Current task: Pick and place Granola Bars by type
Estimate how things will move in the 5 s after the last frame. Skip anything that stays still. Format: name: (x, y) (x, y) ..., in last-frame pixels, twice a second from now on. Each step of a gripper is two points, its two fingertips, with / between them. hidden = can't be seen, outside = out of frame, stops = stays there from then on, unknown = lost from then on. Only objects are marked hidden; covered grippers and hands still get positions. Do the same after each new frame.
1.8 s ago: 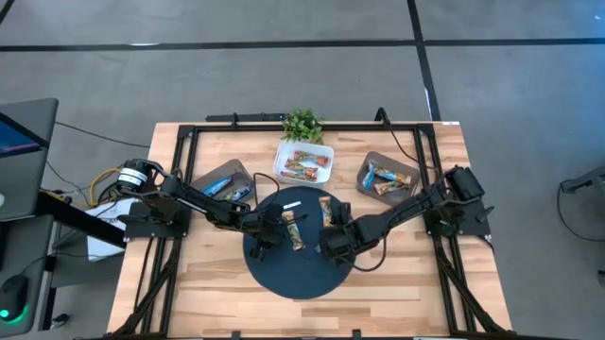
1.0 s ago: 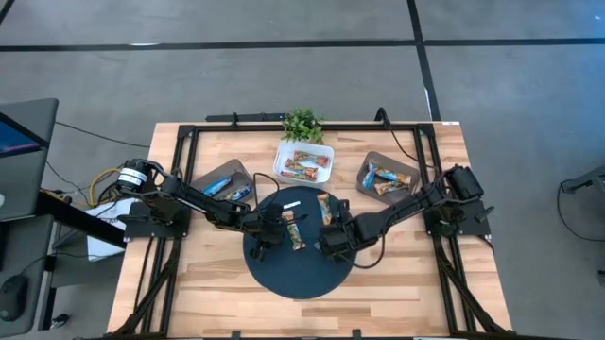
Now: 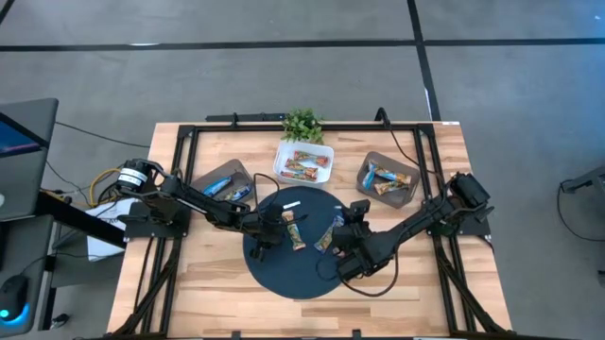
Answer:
orange granola bar: (344, 216) (363, 205) (370, 182) (375, 179) hidden hidden hidden (382, 186) stops
robot's right gripper: (343, 208)/(343, 208) (360, 194)/(360, 194) (364, 182)/(364, 182) (370, 171)/(370, 171) (382, 161)/(382, 161) (393, 167)/(393, 167) (387, 172)/(393, 167) (340, 197)/(344, 186) (329, 233)/(327, 221) (327, 241)/(325, 230) (336, 247)/(333, 236)

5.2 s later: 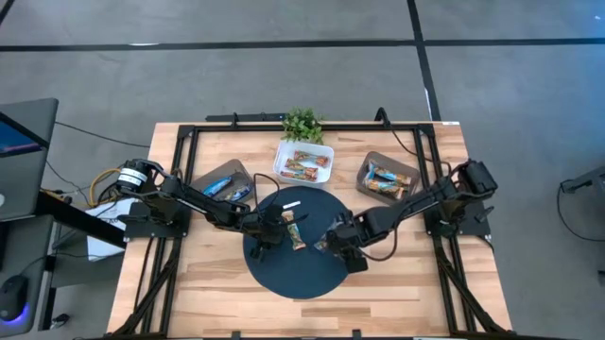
red granola bar: (344, 238) (343, 237) (343, 236) (340, 235) (330, 221) (311, 185) (302, 165) stops
robot's left gripper: (284, 235)/(282, 241) (284, 235)/(282, 241) (284, 235)/(282, 241) (284, 235)/(282, 241) (285, 235)/(282, 241) (285, 235)/(283, 241) (285, 235)/(283, 241) (287, 235)/(285, 241) (288, 235)/(285, 241) (298, 241)/(295, 247) (307, 240)/(304, 246)
robot's right gripper: (341, 252)/(338, 241) (341, 247)/(339, 238) (342, 244)/(341, 237) (342, 241)/(342, 241) (331, 235)/(331, 235) (325, 170)/(325, 170) (302, 157)/(302, 157) (305, 154)/(306, 154) (304, 161)/(307, 149) (320, 193)/(322, 180) (341, 243)/(341, 232)

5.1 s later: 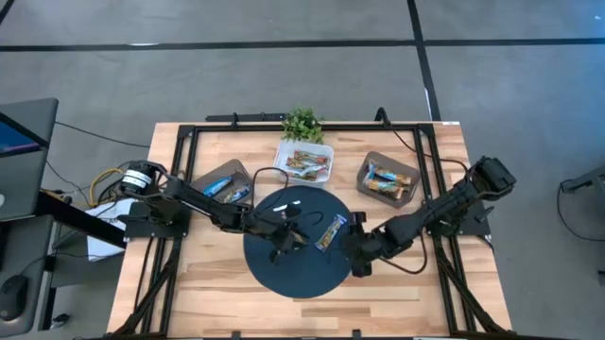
blue granola bar: (330, 233) (331, 232) (327, 230) (328, 229) (329, 228) (329, 226) (327, 219) (289, 206) (237, 185) (224, 181) (230, 187)
robot's left gripper: (311, 238)/(308, 244) (324, 239)/(321, 247) (322, 233)/(319, 248) (317, 228)/(315, 243) (318, 230)/(316, 239) (317, 235)/(317, 235) (318, 228)/(318, 228) (294, 209)/(294, 209) (228, 187)/(228, 187) (216, 191)/(216, 191) (218, 187)/(222, 192)

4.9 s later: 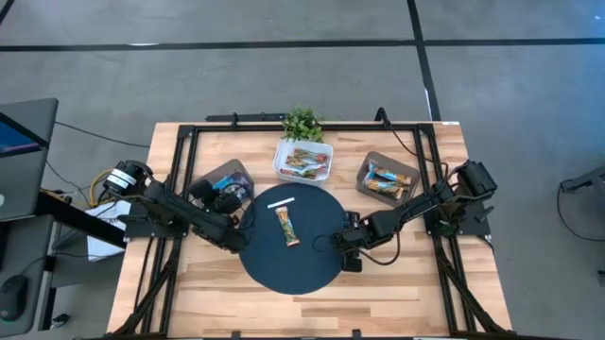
orange granola bar: (287, 227) (293, 228) (300, 237) (301, 239) (301, 239) (301, 239) (308, 236) (309, 234) (309, 231) stops
dark round mat: (295, 239) (302, 240) (308, 249) (308, 250) (308, 250) (308, 250) (318, 249) stops
robot's left gripper: (217, 188)/(220, 192) (244, 196)/(248, 202) (279, 228)/(279, 236) (294, 229)/(292, 237) (293, 229)/(291, 237) (280, 227)/(279, 235) (285, 225)/(285, 232) stops
robot's right gripper: (340, 248)/(340, 240) (349, 250)/(349, 242) (346, 269)/(344, 260) (331, 246)/(330, 238) (326, 248)/(325, 235) (319, 250)/(317, 235) (314, 265)/(309, 251) (316, 265)/(311, 251) (317, 254)/(313, 242) (315, 248)/(313, 237) (313, 247)/(314, 233)

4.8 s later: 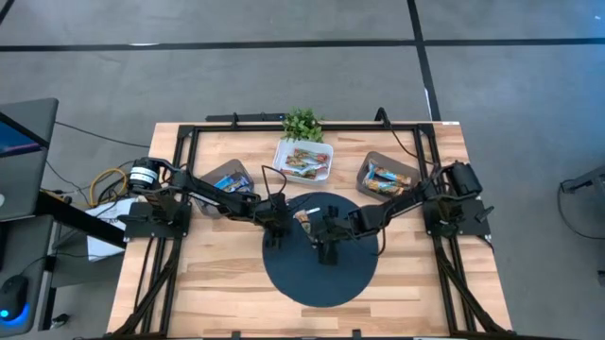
orange granola bar: (308, 229) (313, 227) (311, 231) (341, 211) (374, 186) (382, 177) hidden (378, 177) stops
robot's left gripper: (285, 226)/(285, 234) (285, 226)/(285, 234) (285, 226)/(285, 234) (285, 226)/(285, 234) (285, 226)/(285, 234) (285, 226)/(285, 234) (285, 226)/(285, 234) (285, 226)/(285, 234) (284, 224)/(283, 232) (294, 224)/(292, 233) (275, 193)/(277, 202)
robot's right gripper: (312, 245)/(313, 232) (319, 245)/(320, 233) (322, 238)/(322, 236) (348, 221)/(349, 219) (383, 202)/(384, 201) (390, 188)/(391, 187) (389, 188)/(389, 186) (396, 185)/(400, 179) (400, 180)/(407, 171) (373, 176)/(379, 168) (357, 189)/(362, 179)

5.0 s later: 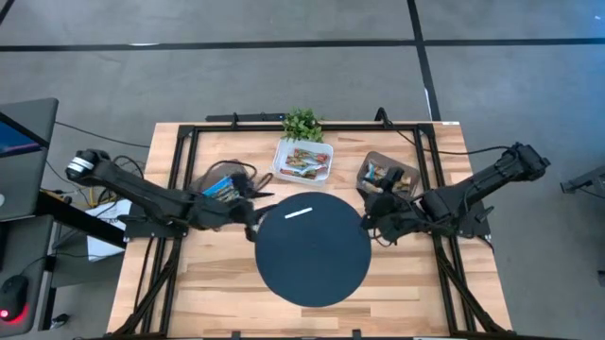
robot's left gripper: (275, 193)/(277, 202) (247, 184)/(250, 193) (233, 180)/(236, 189) (230, 180)/(233, 189) (230, 180)/(233, 189) (231, 182)/(233, 192) (231, 182)/(233, 192) (231, 183)/(234, 192) (231, 190)/(232, 200) stops
robot's right gripper: (357, 189)/(362, 179) (356, 184)/(358, 176) (359, 174)/(361, 167) (374, 189)/(374, 181) (377, 192)/(378, 184) (381, 191)/(382, 183) (378, 186)/(379, 179) (377, 193)/(378, 186) stops

